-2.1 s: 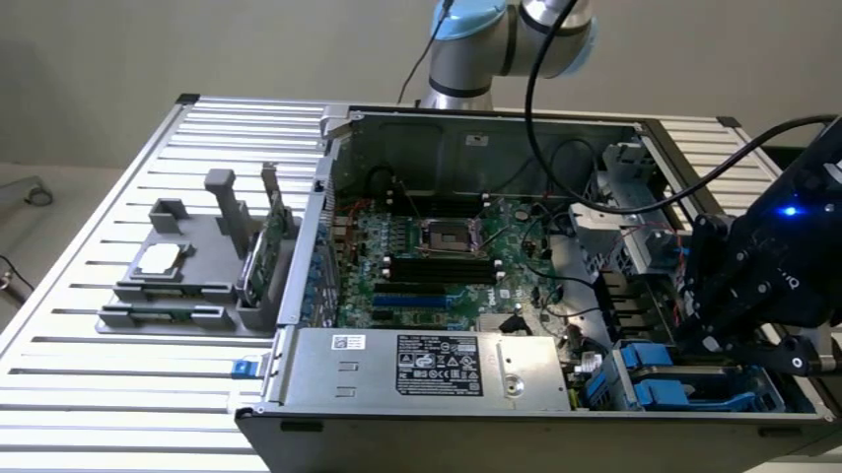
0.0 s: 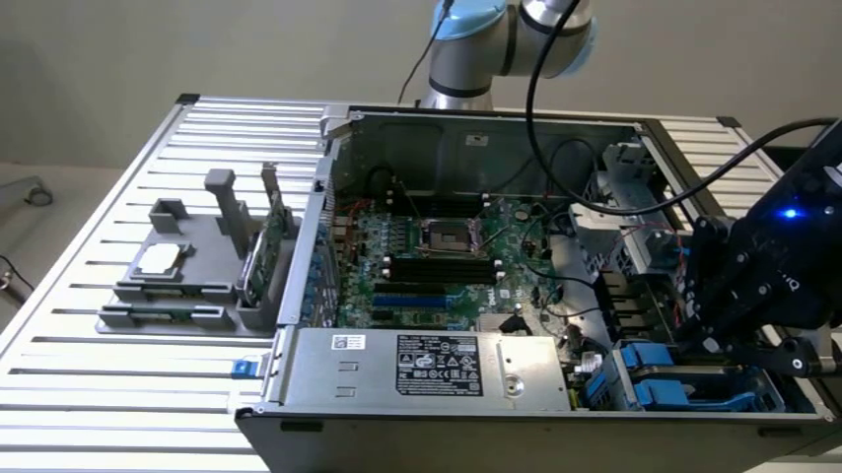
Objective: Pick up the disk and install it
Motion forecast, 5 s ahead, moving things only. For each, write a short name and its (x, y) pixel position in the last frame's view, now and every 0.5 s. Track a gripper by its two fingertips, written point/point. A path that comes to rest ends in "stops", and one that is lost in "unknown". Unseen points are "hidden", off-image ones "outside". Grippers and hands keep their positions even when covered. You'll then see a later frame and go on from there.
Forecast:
gripper: (692, 347)/(688, 340) (691, 348)/(687, 341) (691, 349)/(687, 342) (690, 350)/(686, 343) (690, 351)/(686, 344) (692, 355)/(684, 339) (699, 365)/(680, 328) (701, 362)/(682, 325) (705, 357)/(685, 320) (710, 352)/(689, 314) (709, 342)/(694, 317)

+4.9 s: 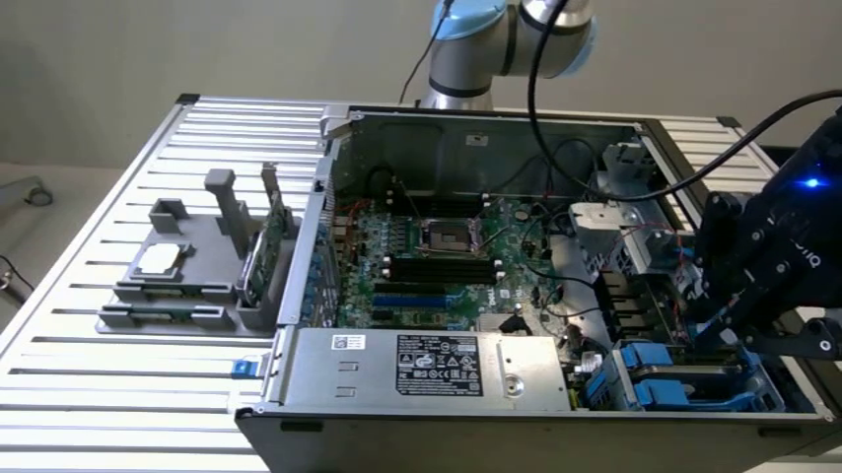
gripper: (709, 344)/(693, 316) (703, 331)/(700, 326) (702, 328)/(701, 327) (691, 328)/(690, 327) (686, 328)/(686, 327) (692, 328)/(692, 327) (697, 328)/(697, 327) (705, 328)/(705, 327) (711, 329)/(710, 328) (713, 332)/(713, 331) (716, 335)/(716, 334)

